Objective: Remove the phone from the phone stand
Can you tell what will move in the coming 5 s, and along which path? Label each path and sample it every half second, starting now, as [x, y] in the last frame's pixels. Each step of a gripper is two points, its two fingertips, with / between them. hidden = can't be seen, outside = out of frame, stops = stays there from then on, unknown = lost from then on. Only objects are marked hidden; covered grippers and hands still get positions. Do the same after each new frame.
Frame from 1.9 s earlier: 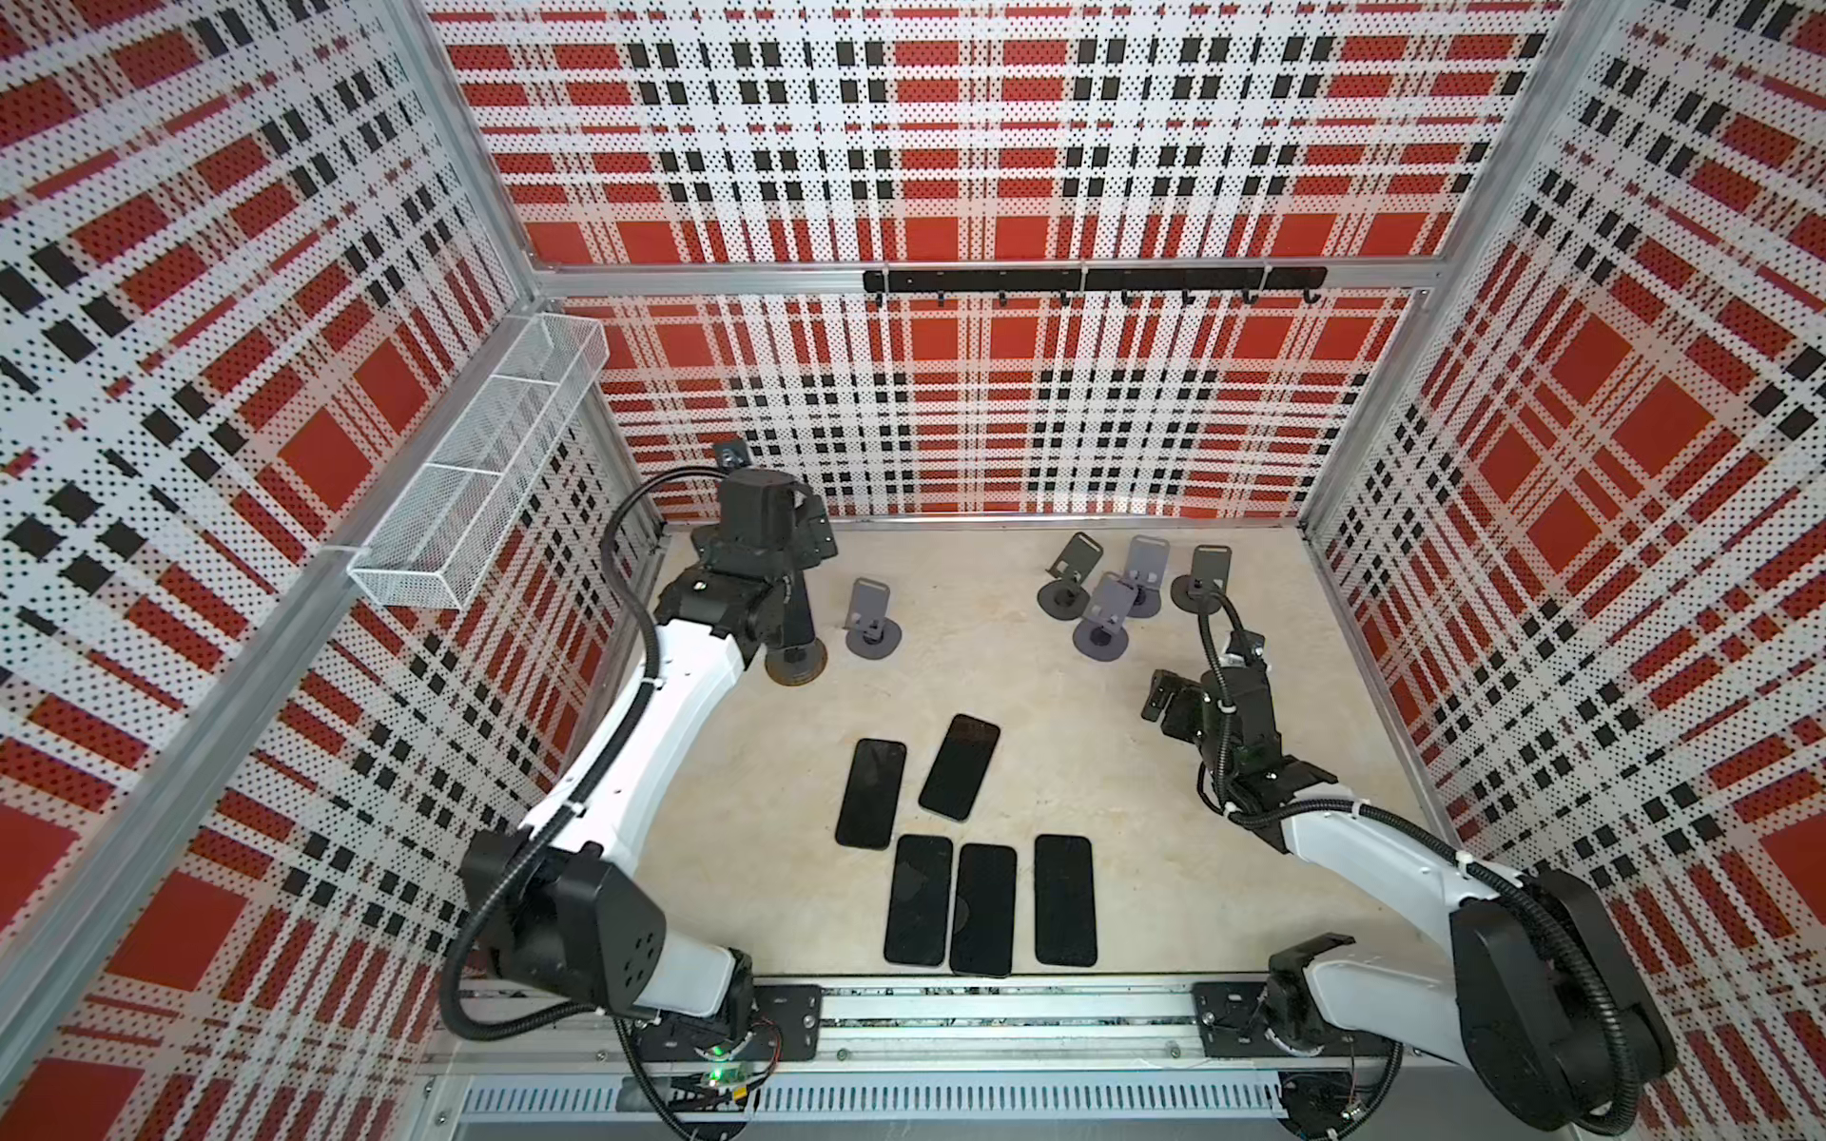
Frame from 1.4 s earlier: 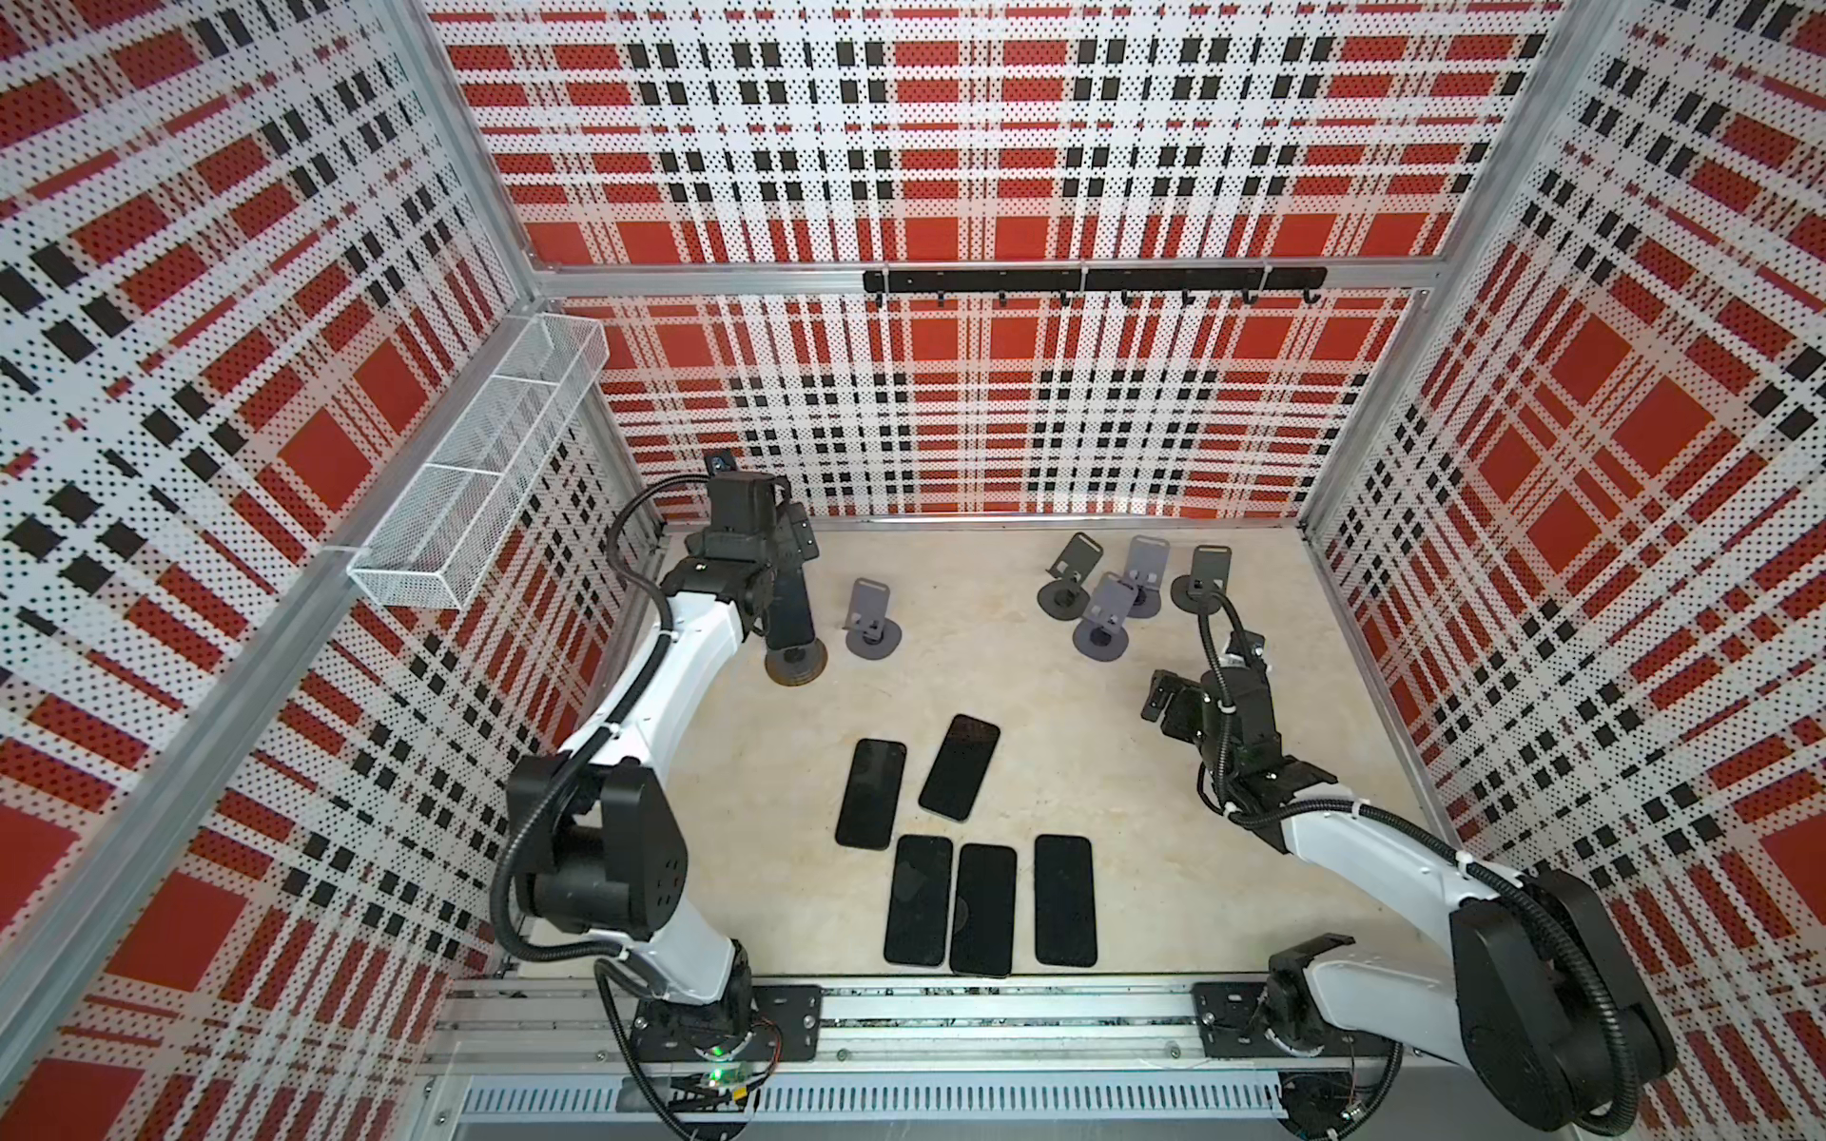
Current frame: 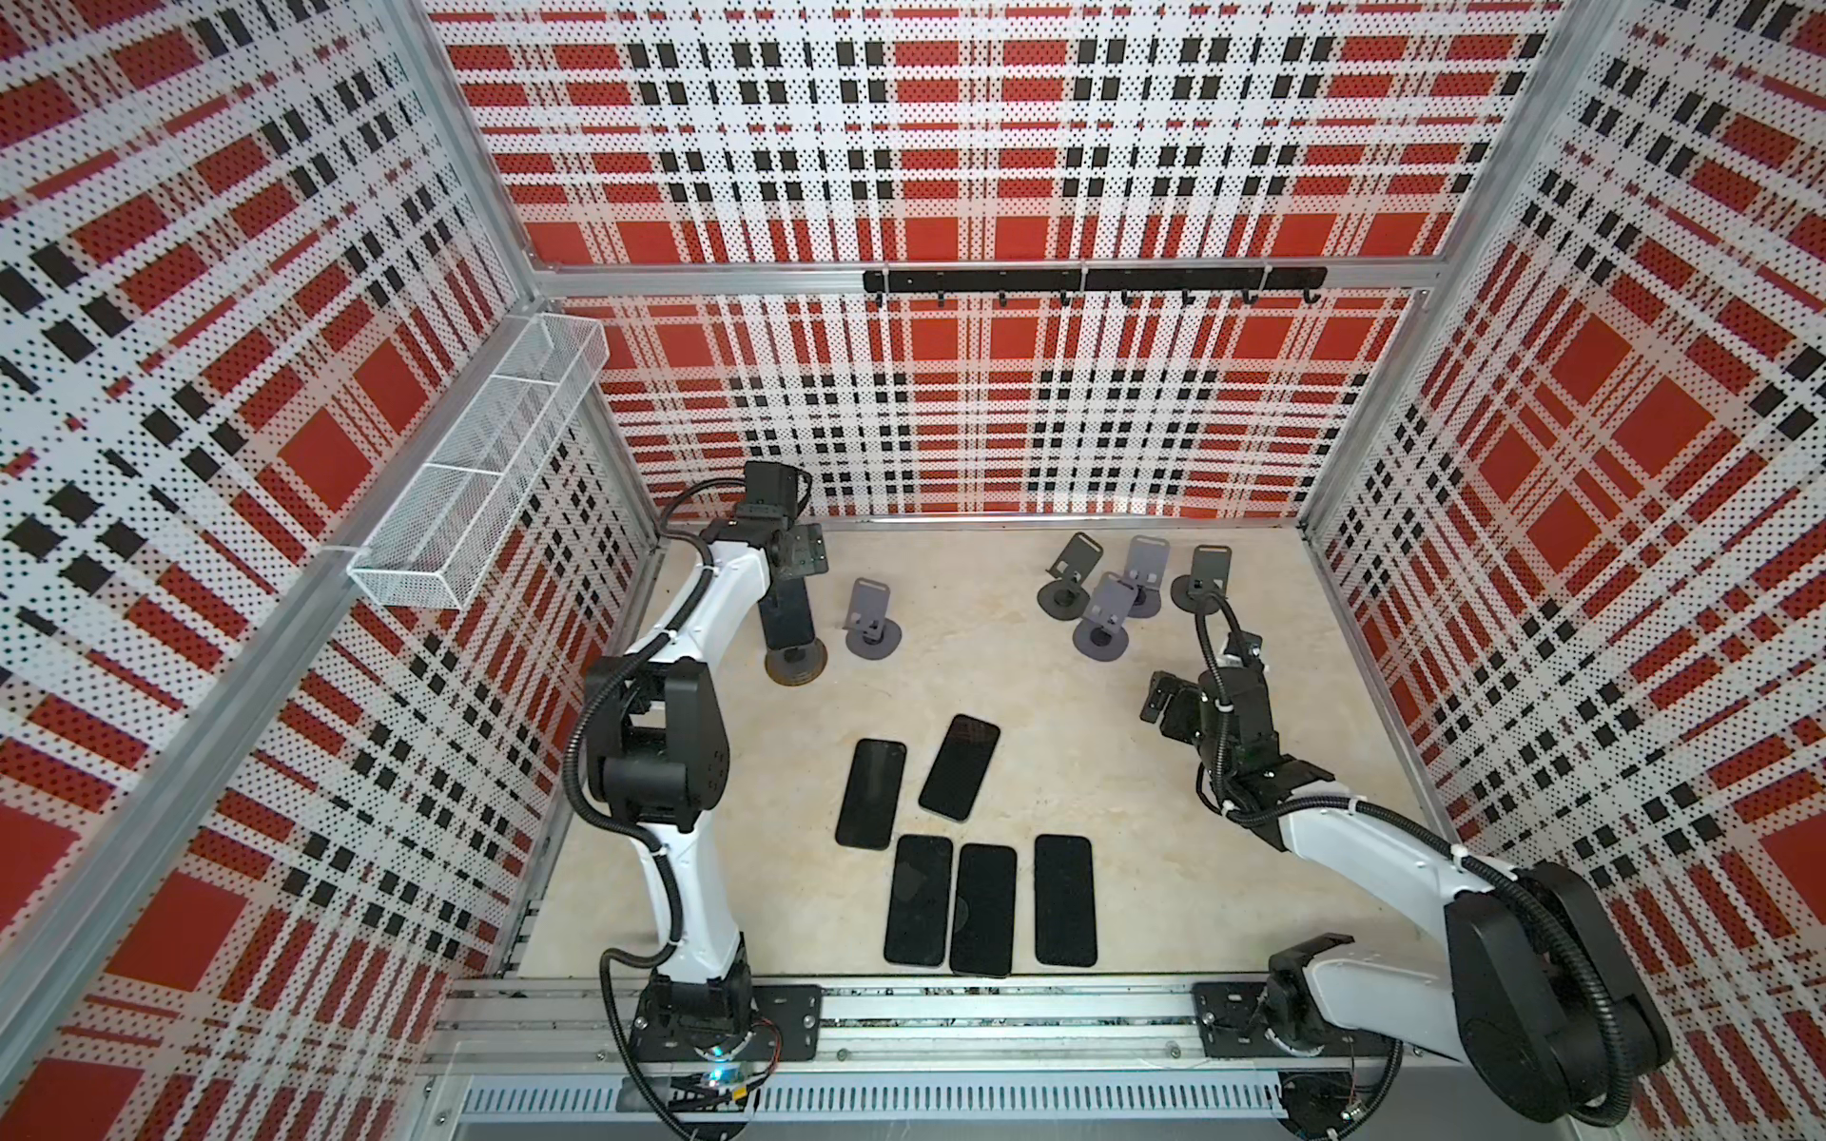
black phone: [788, 613] [788, 613] [788, 613] [788, 613] [788, 618] [788, 621] [835, 622] [919, 648] [998, 698] [1040, 755] [1046, 772]
robot's left gripper: [742, 562]/[808, 552] [753, 568]/[809, 559] [757, 570]/[806, 562] [757, 572]/[806, 564] [755, 578]/[805, 569] [756, 580]/[806, 570] [804, 576]/[855, 571] [907, 591]/[957, 591] [997, 658]/[1046, 667] [1037, 716]/[1085, 732] [1046, 727]/[1094, 744]

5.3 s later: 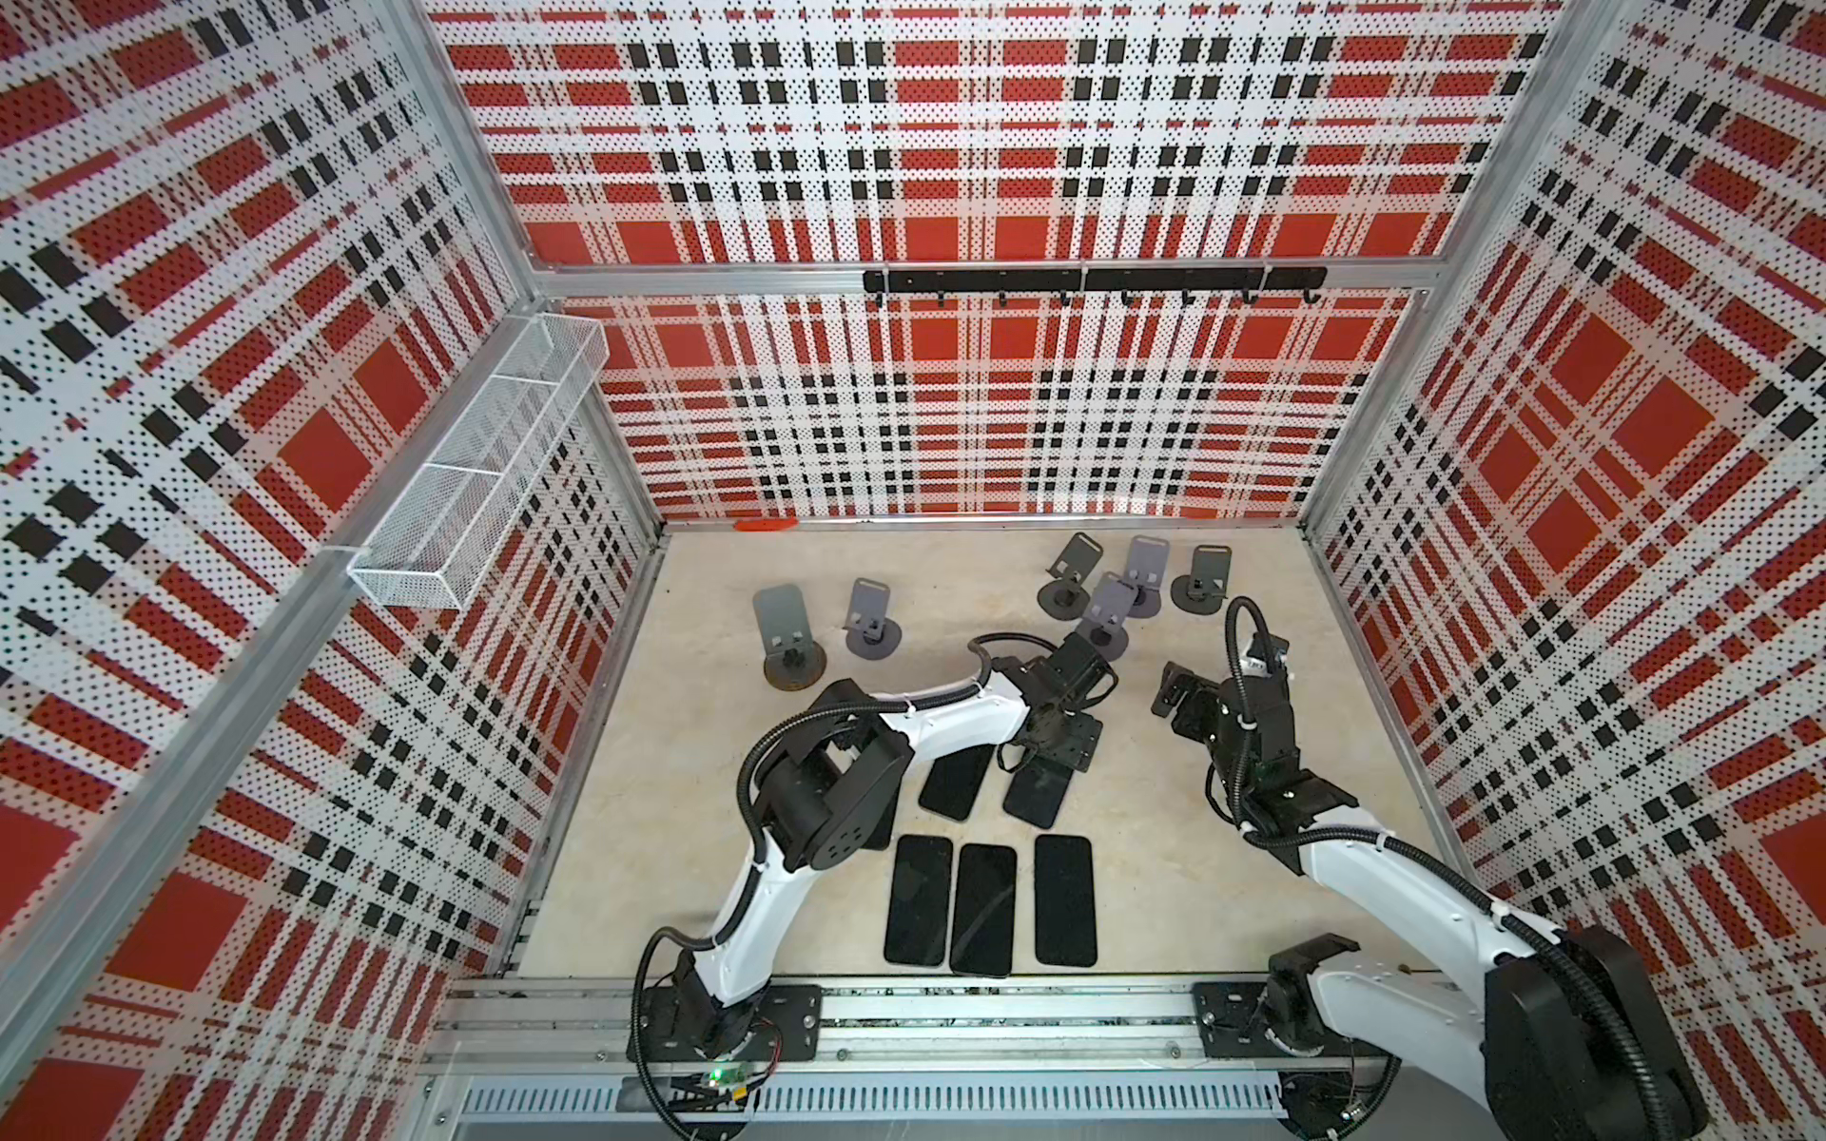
robot's left gripper: [1042, 737]/[1090, 754] [1045, 737]/[1093, 755] [1048, 736]/[1096, 755] [1049, 736]/[1097, 755] [1049, 736]/[1100, 756] [1049, 736]/[1102, 757] [1043, 723]/[1097, 744] [996, 598]/[1060, 609] [799, 643]/[878, 638] [679, 696]/[755, 669] [682, 691]/[757, 676]
robot's right gripper: [1170, 666]/[1237, 692] [1170, 667]/[1237, 693] [1170, 667]/[1237, 693] [1170, 667]/[1237, 693] [1170, 666]/[1238, 693] [1170, 666]/[1238, 693] [1171, 666]/[1238, 693] [1170, 669]/[1238, 695] [1192, 649]/[1262, 677] [1207, 675]/[1286, 682] [1207, 672]/[1281, 681]

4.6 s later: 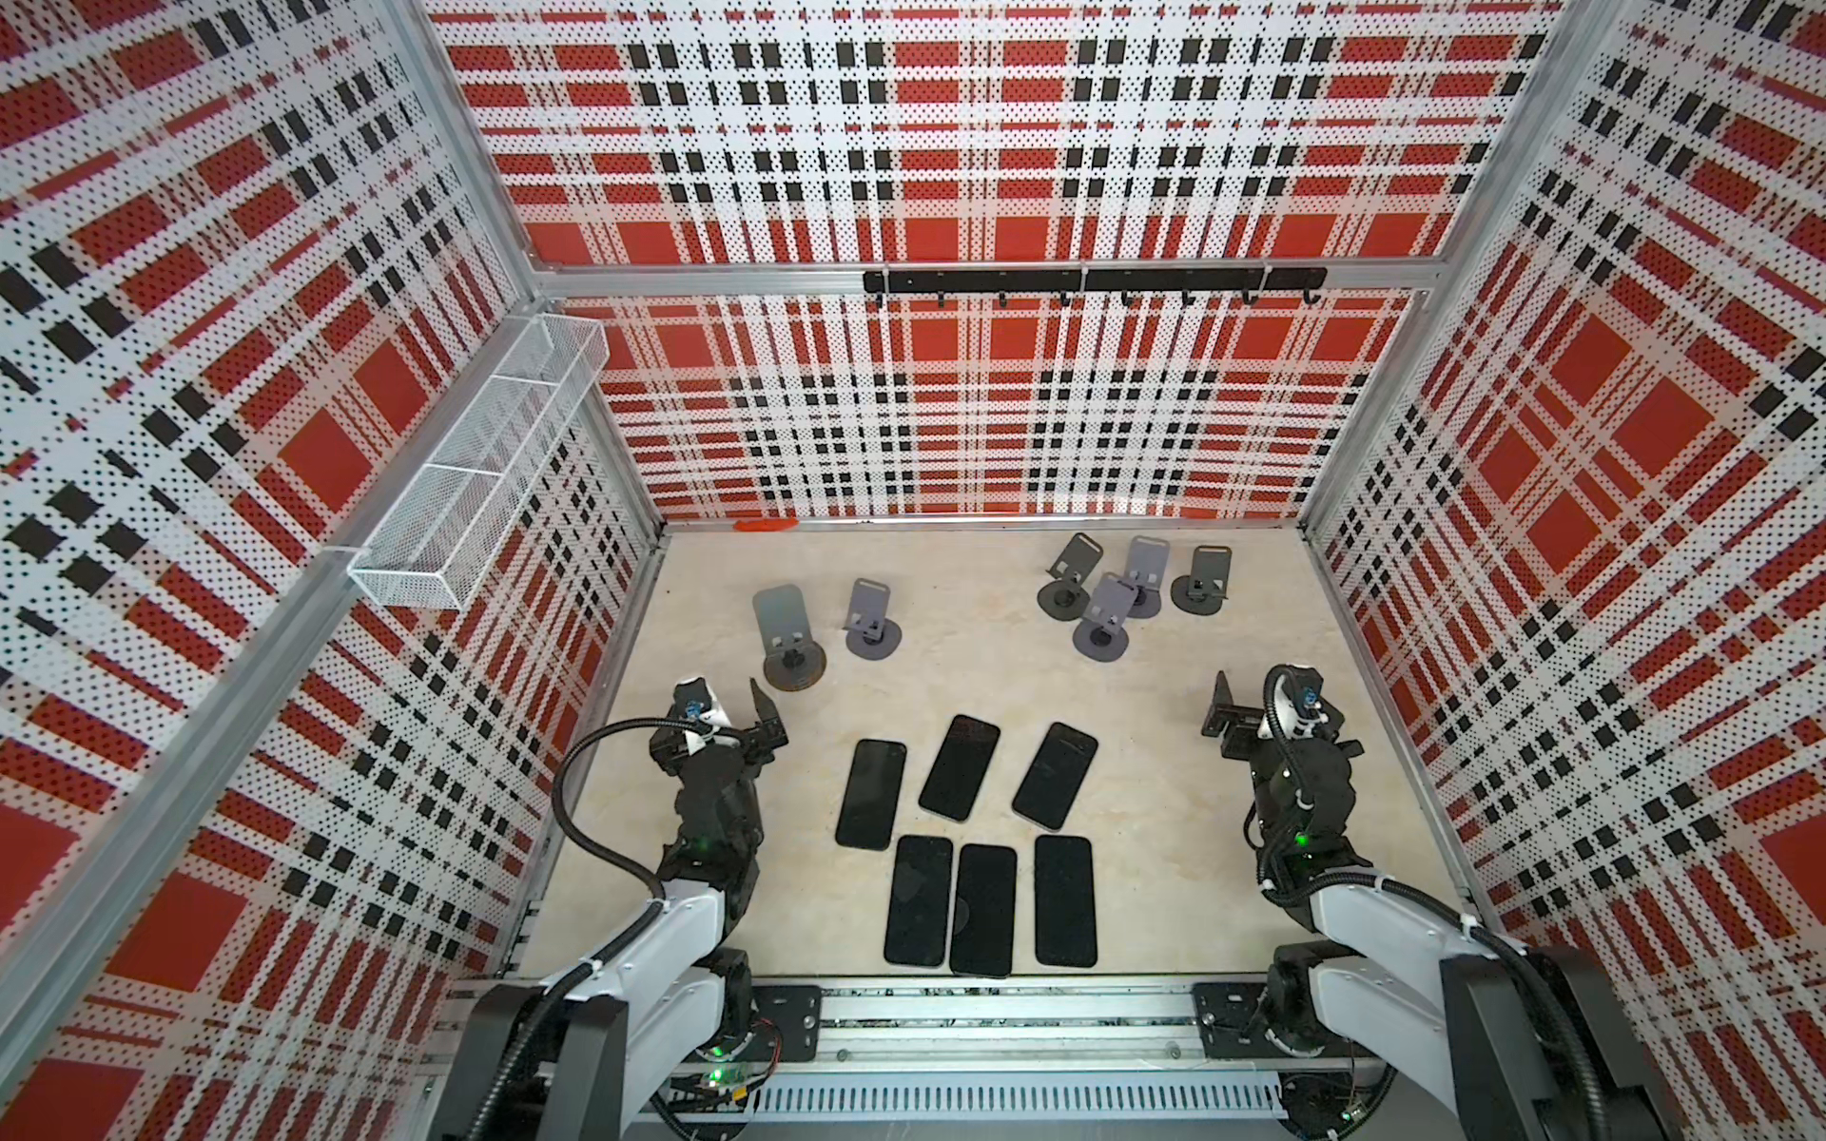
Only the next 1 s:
robot's left gripper: [678, 708]/[754, 684] [682, 688]/[757, 672] [697, 671]/[769, 656]

